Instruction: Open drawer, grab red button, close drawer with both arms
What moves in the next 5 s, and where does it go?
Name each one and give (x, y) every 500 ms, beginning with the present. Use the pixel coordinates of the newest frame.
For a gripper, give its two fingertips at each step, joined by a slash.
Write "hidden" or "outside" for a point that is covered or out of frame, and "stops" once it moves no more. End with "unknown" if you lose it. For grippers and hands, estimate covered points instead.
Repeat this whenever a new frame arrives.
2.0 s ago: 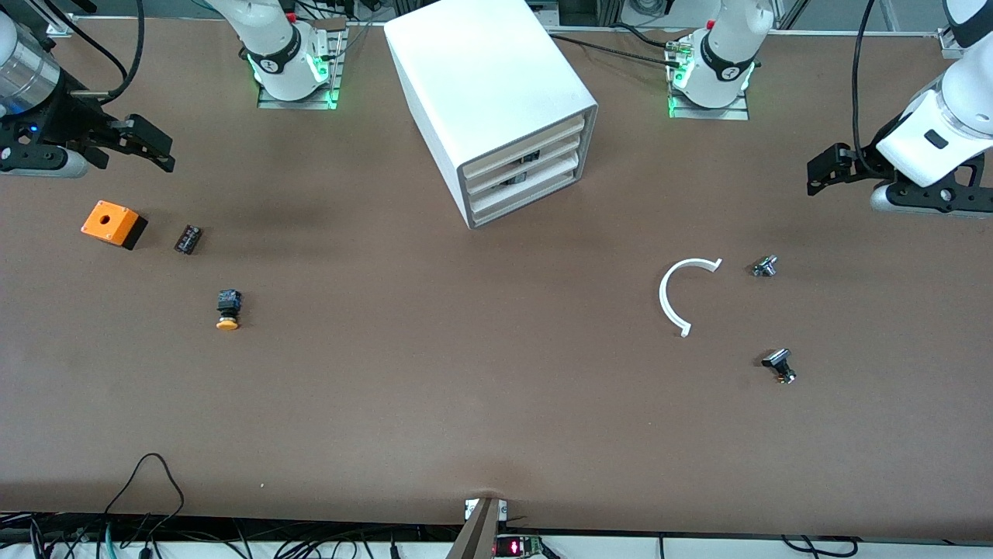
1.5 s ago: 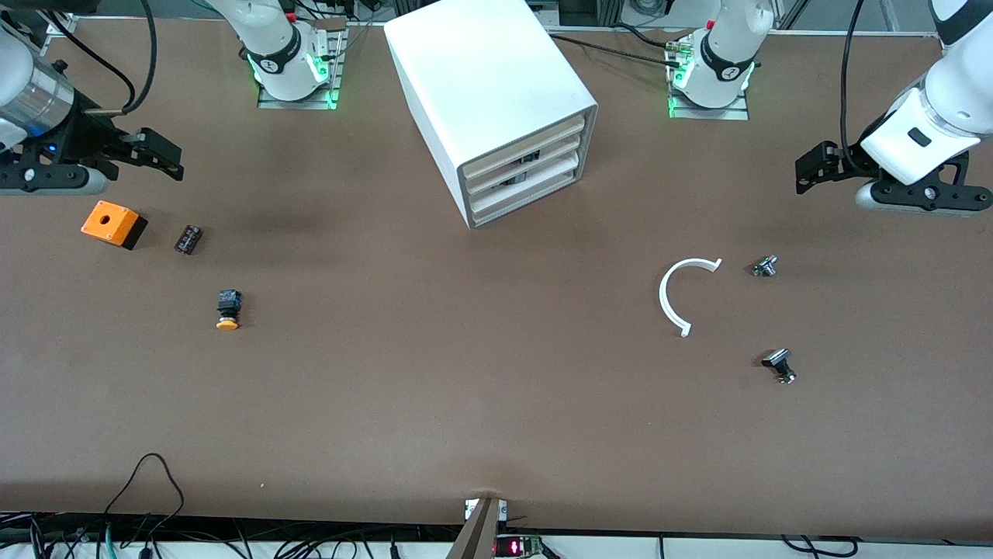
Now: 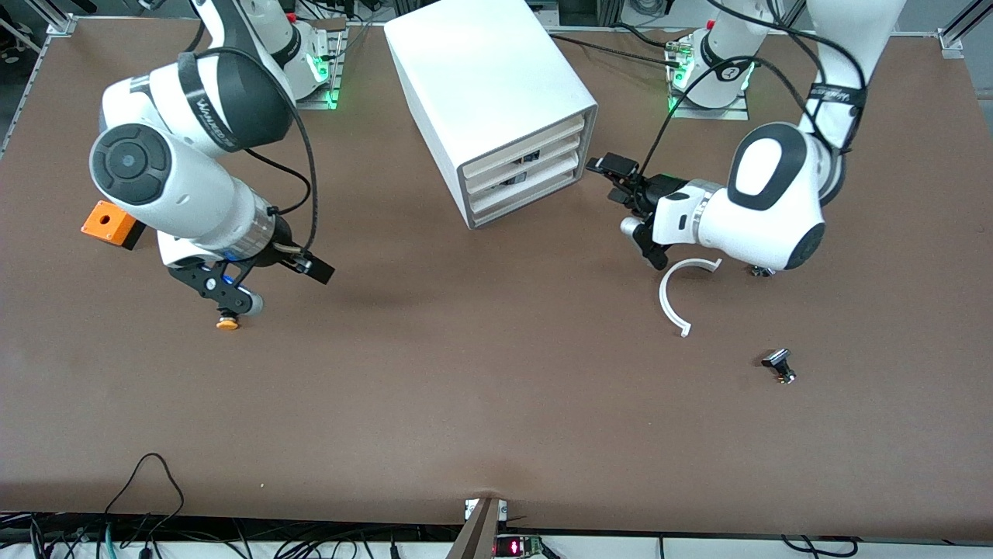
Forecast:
white drawer: (511, 127) (511, 127) (511, 127) (511, 127) (511, 127) (518, 145) (532, 173) (538, 186) stops
red push button: (524, 157) (524, 157) (524, 157) (524, 157) (524, 157) (532, 173) (551, 206) (556, 217) stops
robot's left gripper: (588, 164)/(607, 192) (578, 172)/(586, 194) (565, 161)/(571, 180) (551, 152)/(555, 169) (543, 146)/(543, 150) (554, 168)/(555, 171) (575, 202)/(576, 205) (587, 215)/(590, 227) (630, 200)/(652, 224) (648, 209)/(692, 221) (669, 227)/(721, 233)
robot's right gripper: (280, 251)/(324, 276) (317, 266)/(357, 294) (372, 256)/(408, 288) (405, 240)/(440, 272) (417, 245)/(451, 280) (432, 245)/(464, 281) (481, 232)/(509, 270) (532, 211)/(557, 246) (550, 205)/(573, 239) (557, 212)/(570, 231) (552, 215)/(562, 231)

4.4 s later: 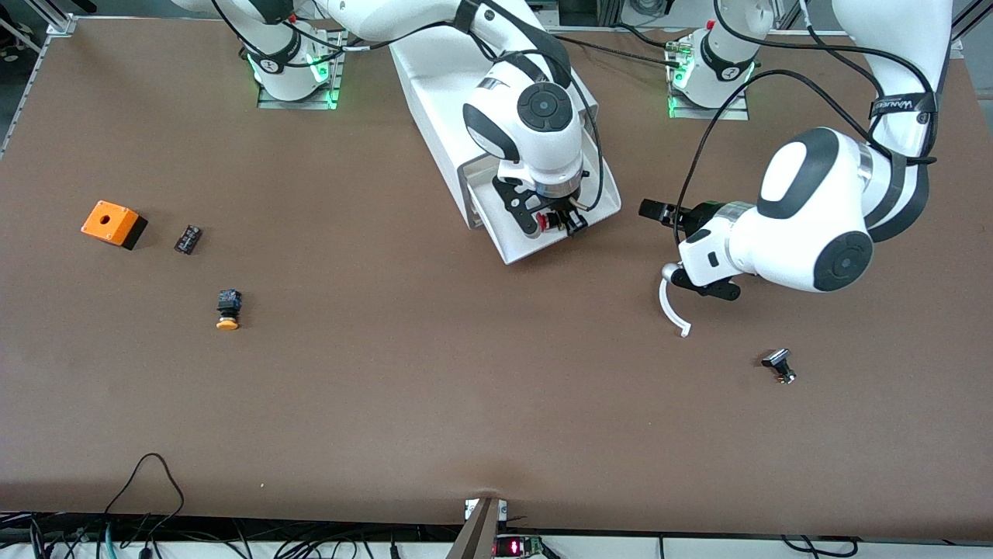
white drawer: (538, 188) (538, 188) (538, 188) (538, 188) (538, 188) (529, 169) (515, 139) (511, 129) stops
red push button: (557, 219) (553, 222) (511, 249) (418, 285) (329, 321) (284, 342) (265, 340) stops
robot's left gripper: (642, 207)/(684, 221) (662, 219)/(713, 226) (685, 259)/(736, 262) (600, 272)/(646, 258) (562, 260)/(602, 241) (542, 231)/(582, 215) (526, 204)/(565, 190) (516, 189)/(556, 176) (515, 186)/(554, 173) (563, 213)/(608, 200) (655, 215)/(709, 210)
robot's right gripper: (555, 209)/(571, 233) (555, 214)/(565, 230) (516, 236)/(531, 252) (417, 273)/(439, 282) (318, 313)/(340, 316) (277, 338)/(297, 337) (253, 336)/(272, 333) (246, 337)/(273, 333) (209, 343)/(257, 336) (176, 307)/(229, 298) (127, 245)/(186, 239)

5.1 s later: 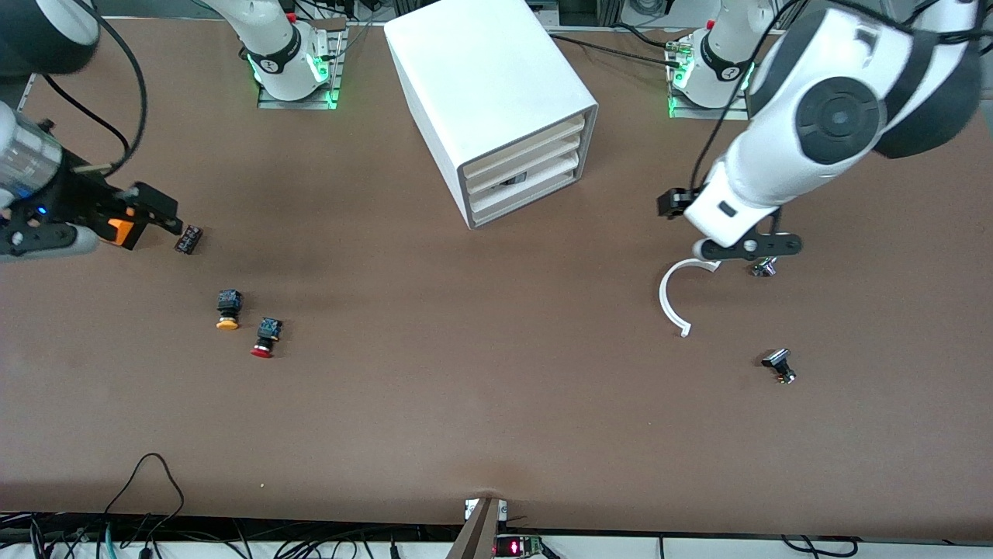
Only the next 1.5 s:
robot's left gripper: (670, 213)/(726, 209) (775, 217)/(839, 225) (798, 207)/(861, 217) (803, 191)/(865, 202)
robot's right gripper: (118, 236)/(177, 230) (80, 190)/(142, 189) (105, 167)/(166, 172) (103, 172)/(163, 177)

